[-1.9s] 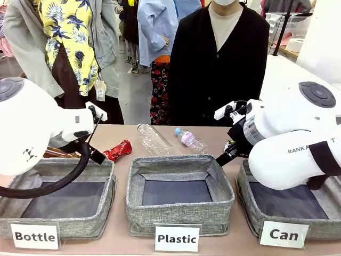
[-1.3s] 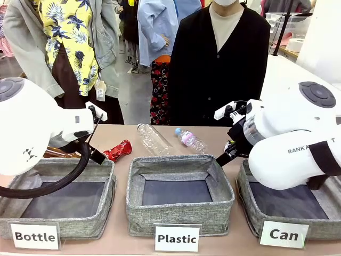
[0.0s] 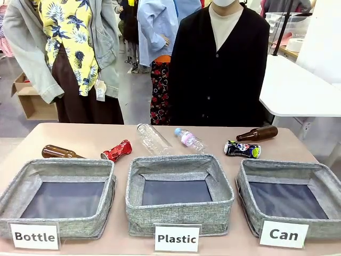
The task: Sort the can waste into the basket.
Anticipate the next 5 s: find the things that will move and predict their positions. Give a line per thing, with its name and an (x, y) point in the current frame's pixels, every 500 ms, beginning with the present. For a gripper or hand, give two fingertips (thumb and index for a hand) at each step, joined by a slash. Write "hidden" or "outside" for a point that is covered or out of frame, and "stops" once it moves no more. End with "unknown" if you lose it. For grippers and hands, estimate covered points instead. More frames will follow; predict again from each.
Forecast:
brown glass bottle: (62, 154) (62, 154) (62, 154) (62, 154) (62, 154) (64, 151) (73, 138) (69, 166) (71, 190) (64, 195) (55, 197)
hand on the left: outside outside outside (152, 117)/(146, 119) (90, 135)/(77, 135) (72, 147)/(57, 153) (80, 135)/(63, 137) (76, 159)/(55, 166) (78, 180)/(57, 188) outside outside
robot's right gripper: outside outside outside (294, 117)/(267, 113) (300, 128)/(270, 127) (289, 125)/(263, 127) (256, 117)/(244, 128) (253, 115)/(252, 132) (242, 131)/(244, 146) (238, 140)/(243, 153) (236, 147)/(241, 159)

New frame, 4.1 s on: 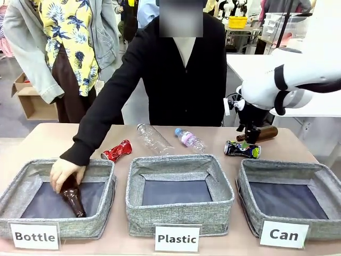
brown glass bottle: (71, 194) (62, 196) (53, 197) (52, 197) (57, 196) (62, 195) stops
brown glass bottle: (258, 134) (258, 134) (258, 134) (258, 134) (258, 134) (258, 134) (258, 134) (258, 134) (256, 133) (240, 127) (204, 115)
crushed black can: (242, 150) (242, 149) (242, 149) (242, 150) (244, 149) (252, 133) (290, 144) (308, 160) (295, 179) (280, 195) (281, 195)
hand on the left: (78, 183)/(58, 193) outside outside outside (172, 125)/(167, 126) (173, 125)/(169, 126) (178, 125)/(173, 126) (178, 125)/(174, 126) (186, 122)/(183, 125) (189, 116)/(186, 121) (176, 106)/(171, 117)
hand on the right: outside outside outside outside outside outside (232, 106)/(229, 110) (246, 117)/(247, 122) (254, 125)/(260, 132) (244, 120)/(250, 129) (226, 107)/(226, 115)
robot's left gripper: outside outside outside/(1, 159) outside stops
robot's right gripper: (239, 132)/(243, 147) (238, 142)/(243, 154) (236, 148)/(241, 160) (236, 153)/(238, 158) (237, 153)/(239, 159) (243, 134)/(245, 139) (285, 142)/(288, 149) (298, 165)/(303, 172) (295, 155)/(308, 176) (294, 155)/(306, 175) (292, 132)/(299, 136)

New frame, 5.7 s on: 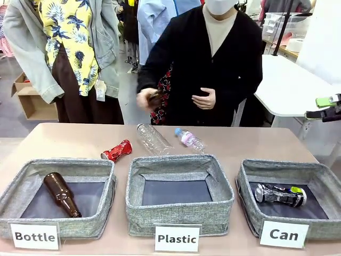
brown glass bottle: (62, 195) (62, 195) (59, 196) (50, 198) (43, 200) stops
brown glass bottle: (153, 99) (102, 162) (81, 194) (72, 195) (66, 196) stops
large clear plastic bottle: (156, 142) (156, 142) (156, 142) (156, 142) (156, 142) (156, 142) (156, 142) (156, 142) (156, 142) (156, 142) (161, 135)
hand on the left: (158, 92)/(150, 110) (111, 151)/(93, 160) (92, 184)/(69, 191) (109, 111)/(103, 115) (176, 125)/(169, 126) (172, 125)/(168, 126) (171, 125)/(167, 126) (172, 118)/(167, 120) (170, 124)/(159, 126) (165, 137)/(148, 142) (168, 129)/(150, 136)
hand on the right: (201, 89)/(192, 96) (190, 90)/(183, 98) (183, 92)/(176, 100) (195, 94)/(188, 101) (208, 93)/(203, 98) (198, 90)/(195, 94) (194, 88)/(191, 92) (201, 90)/(197, 94) (208, 91)/(204, 95) stops
robot's left gripper: outside outside outside outside outside (29, 136)/(34, 147) (48, 127)/(45, 135) (102, 112)/(81, 112) (105, 118)/(83, 116) (113, 139)/(95, 132) (72, 116)/(58, 115)

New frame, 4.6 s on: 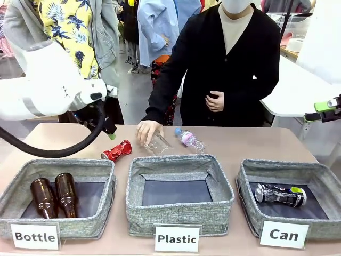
crushed red can: (117, 151) (117, 151) (117, 151) (117, 151) (117, 151) (117, 151) (117, 151) (117, 151) (116, 151) (112, 145) (94, 128)
large clear plastic bottle: (156, 142) (165, 136) (176, 149) (176, 172) (176, 191) stops
hand on the left: (163, 137)/(148, 143) (171, 131)/(154, 138) (182, 132)/(171, 137) (189, 120)/(180, 123) (191, 112)/(185, 114) (174, 123)/(169, 124) (171, 125)/(167, 126) (174, 125)/(169, 126) outside outside (176, 125)/(173, 126)
hand on the right: (210, 92)/(206, 96) (210, 93)/(206, 97) (209, 93)/(205, 97) (207, 92)/(203, 96) (203, 91)/(200, 95) (194, 88)/(191, 91) (193, 87)/(190, 91) (199, 90)/(196, 93) (202, 100)/(200, 103) (191, 125)/(194, 131) (186, 127)/(188, 133)
robot's left gripper: (113, 138)/(95, 131) (58, 119)/(44, 119) (47, 128)/(37, 129) (76, 123)/(66, 121) (86, 130)/(75, 127) (121, 139)/(109, 129) (125, 156)/(113, 145) (126, 160)/(114, 149) (121, 158)/(119, 156) (122, 157)/(119, 154) (109, 134)/(109, 134)

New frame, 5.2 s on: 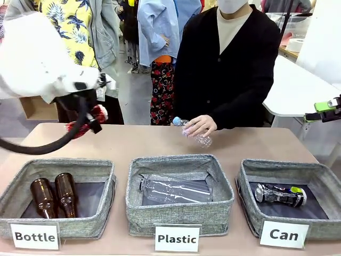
crushed red can: (87, 122) (74, 128) (93, 130) (117, 128) (164, 135) (216, 151) (268, 166) (290, 167) (284, 180) (275, 201) (272, 201)
small plastic bottle with blue cap: (193, 132) (191, 156) (188, 175) stops
hand on the right: (184, 127)/(186, 134) (184, 157)/(191, 164) (193, 135)/(195, 139) outside outside outside outside outside outside outside outside
robot's left gripper: (98, 133)/(98, 133) (84, 139)/(84, 139) (111, 143)/(111, 143) (115, 146)/(115, 146) (205, 130)/(205, 130) (276, 137)/(276, 137) (297, 186)/(297, 186) (305, 186)/(292, 168) (307, 185)/(291, 163) (301, 183)/(285, 159) (259, 153)/(242, 135)
robot's right gripper: (305, 119)/(315, 107) (305, 119)/(315, 107) (305, 119)/(315, 107) (307, 121)/(317, 108) outside outside outside outside outside outside outside

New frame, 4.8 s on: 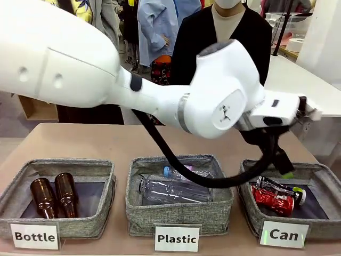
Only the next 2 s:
robot's left gripper: (284, 174)/(267, 152) (208, 119)/(191, 112) (100, 130)/(94, 137) (92, 135)/(87, 142) (94, 133)/(88, 140)
robot's right gripper: outside outside (279, 127)/(286, 110) (272, 137)/(278, 119) (272, 135)/(279, 116)

